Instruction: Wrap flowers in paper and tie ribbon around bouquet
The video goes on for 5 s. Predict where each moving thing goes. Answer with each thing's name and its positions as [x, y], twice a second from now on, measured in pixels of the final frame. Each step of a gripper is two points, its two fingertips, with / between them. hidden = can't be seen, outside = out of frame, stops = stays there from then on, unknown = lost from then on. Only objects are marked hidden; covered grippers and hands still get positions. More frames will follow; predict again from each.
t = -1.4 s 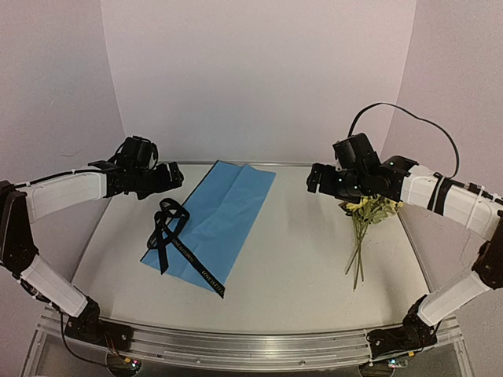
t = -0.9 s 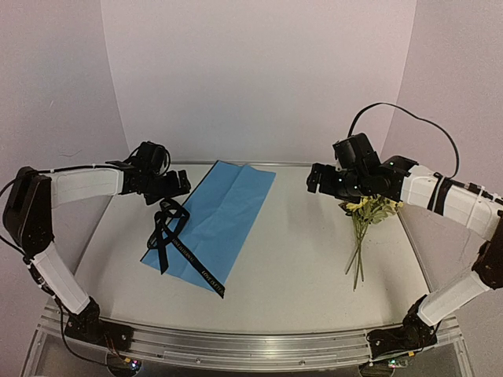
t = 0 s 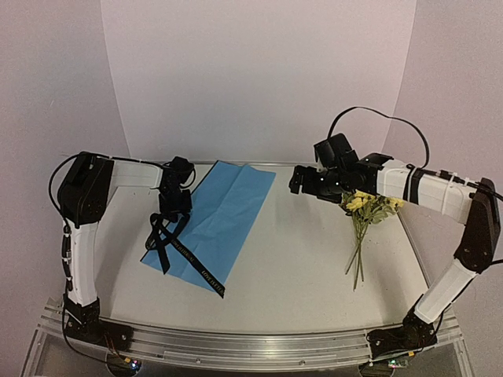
black printed ribbon: [178, 244] [169, 247] [160, 250] stops
blue wrapping paper: [214, 223] [214, 223] [214, 223] [214, 223] [214, 223] [213, 224] [212, 224] [212, 225] [212, 225] [223, 225] [247, 228]
left gripper: [180, 218]/[171, 219] [153, 217]/[145, 218] [126, 217]/[120, 217] [126, 224]/[118, 225] [181, 247]/[162, 250] [178, 260]/[165, 262] [154, 262]/[144, 262] [144, 239]/[132, 242] [162, 222]/[147, 230] [191, 221]/[176, 230] [215, 233]/[202, 241]
right gripper: [293, 193]/[289, 185] [288, 195]/[284, 187] [283, 197]/[278, 189] [280, 200]/[275, 193] [283, 208]/[277, 201] [254, 215]/[250, 207] [233, 227]/[231, 218] [234, 236]/[232, 228] [237, 238]/[236, 230] [252, 233]/[254, 226] [273, 234]/[277, 227]

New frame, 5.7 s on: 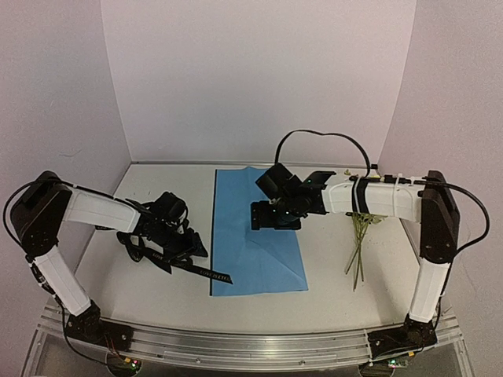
black printed ribbon: [156, 251] [136, 265] stops
blue wrapping paper: [255, 232] [255, 232] [255, 232] [254, 232] [251, 232] [249, 232] [247, 232] [245, 232] [240, 235] [240, 235] [244, 237]
left gripper: [207, 256]/[193, 264] [155, 275]/[143, 280] [192, 244]/[176, 253] [207, 242]/[192, 252] [205, 247]/[191, 257] [201, 254]/[190, 263] [206, 249]/[193, 260] [210, 244]/[197, 258] [215, 219]/[202, 232] [220, 215]/[206, 225] [227, 207]/[216, 214]
right gripper: [255, 230]/[253, 221] [231, 242]/[229, 233] [233, 254]/[231, 244] [240, 257]/[240, 246] [248, 253]/[246, 247] [250, 249]/[249, 245] [251, 244]/[249, 240] [251, 239]/[250, 235] [248, 239]/[246, 236] [248, 240]/[246, 236] [245, 231]/[244, 225]

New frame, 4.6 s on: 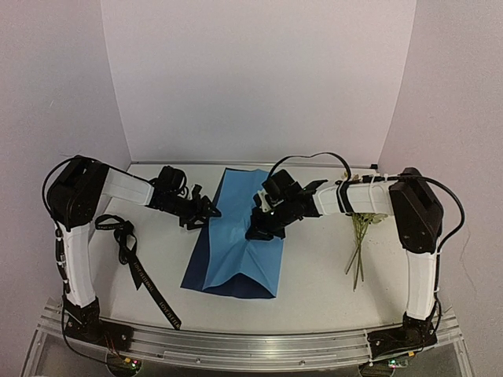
blue wrapping paper: [240, 235] [245, 238] [249, 240] [250, 242] [245, 243] [240, 244] [239, 244] [238, 238] [232, 225] [226, 231] [228, 231]
left gripper: [221, 215]/[207, 225] [228, 205]/[218, 213] [234, 195]/[229, 200] [240, 188]/[238, 191] [244, 183]/[242, 187] [249, 179]/[246, 183] [250, 178]/[248, 182] [250, 177]/[248, 181] [252, 169]/[250, 172] [258, 175]/[256, 179] [275, 183]/[270, 188]
right gripper: [248, 240]/[246, 236] [245, 229]/[243, 223] [242, 219]/[241, 210] [241, 213]/[239, 203] [241, 212]/[239, 202] [241, 211]/[240, 202] [249, 210]/[248, 202] [263, 211]/[261, 203] [293, 217]/[292, 212] [274, 222]/[273, 217] [297, 207]/[295, 201]

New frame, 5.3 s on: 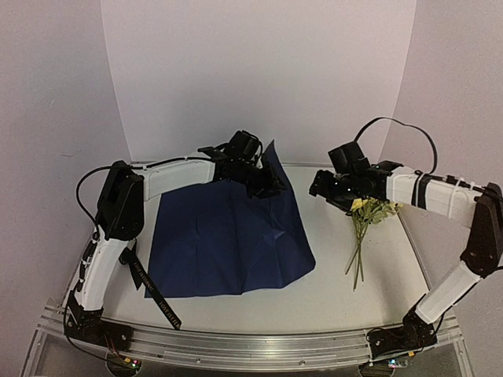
blue wrapping paper: [229, 232] [232, 233] [235, 233] [235, 233] [236, 232] [236, 232] [242, 237] [240, 237] [240, 237] [238, 236] [236, 235]
left gripper: [286, 188]/[280, 194] [255, 192]/[242, 203] [227, 195]/[206, 212] [230, 193]/[211, 209] [234, 191]/[215, 206] [238, 189]/[220, 203] [244, 192]/[225, 204] [243, 190]/[223, 201] [249, 200]/[228, 211] [230, 219]/[208, 229] [215, 234]/[191, 244]
right gripper: [313, 196]/[310, 191] [308, 215]/[307, 208] [304, 234]/[305, 226] [306, 249]/[307, 242] [309, 264]/[308, 259] [312, 279]/[310, 275] [312, 279]/[310, 273] [316, 245]/[314, 236] [324, 215]/[323, 207] [304, 237]/[305, 229] [289, 256]/[290, 247]

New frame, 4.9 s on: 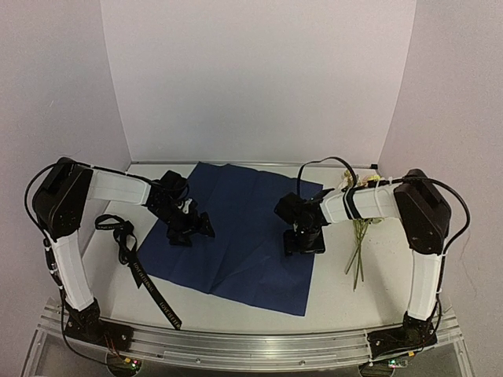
left gripper: [215, 236]/[191, 245] [216, 227]/[193, 235] [213, 226]/[190, 232] [209, 232]/[186, 236] [207, 233]/[184, 236] [207, 234]/[182, 237] [209, 235]/[185, 237] [211, 232]/[187, 234] [219, 207]/[194, 211] [223, 199]/[199, 204] [226, 192]/[201, 198]
right gripper: [288, 256]/[289, 247] [296, 254]/[298, 246] [298, 238]/[299, 230] [297, 243]/[299, 236] [283, 228]/[285, 220] [281, 242]/[284, 235] [292, 257]/[295, 249] [297, 263]/[299, 255] [329, 216]/[337, 213] [345, 237]/[371, 242] [346, 243]/[366, 250]

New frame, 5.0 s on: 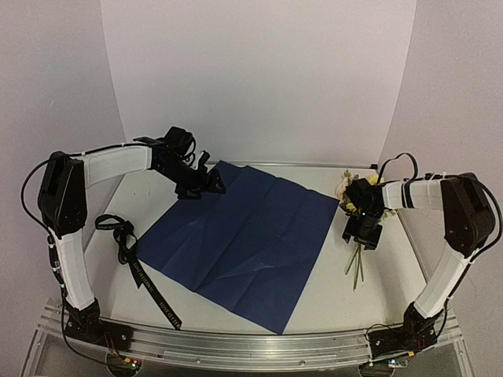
blue wrapping paper: [240, 243] [240, 243] [240, 243] [240, 243] [240, 243] [240, 243] [240, 243] [241, 244] [243, 245] [245, 248] [248, 262]
yellow flower bunch: [367, 212] [366, 212] [368, 207] [372, 198] [375, 189] [347, 157] [281, 151] [254, 168] [254, 189] [254, 206] [258, 210]
left gripper: [226, 192]/[201, 198] [228, 187]/[205, 194] [230, 185]/[206, 192] [230, 184]/[206, 192] [230, 184]/[207, 192] [228, 188]/[205, 199] [217, 199]/[194, 212] [211, 207]/[188, 220] [208, 211]/[185, 223] stops
right gripper: [346, 243]/[366, 250] [353, 247]/[362, 250] [356, 241]/[361, 244] [358, 230]/[362, 232] [359, 218]/[364, 221] [340, 197]/[346, 198] [291, 195]/[296, 195] [267, 213]/[273, 211] [263, 233]/[268, 232] [260, 251]/[265, 250] [262, 258]/[268, 257]

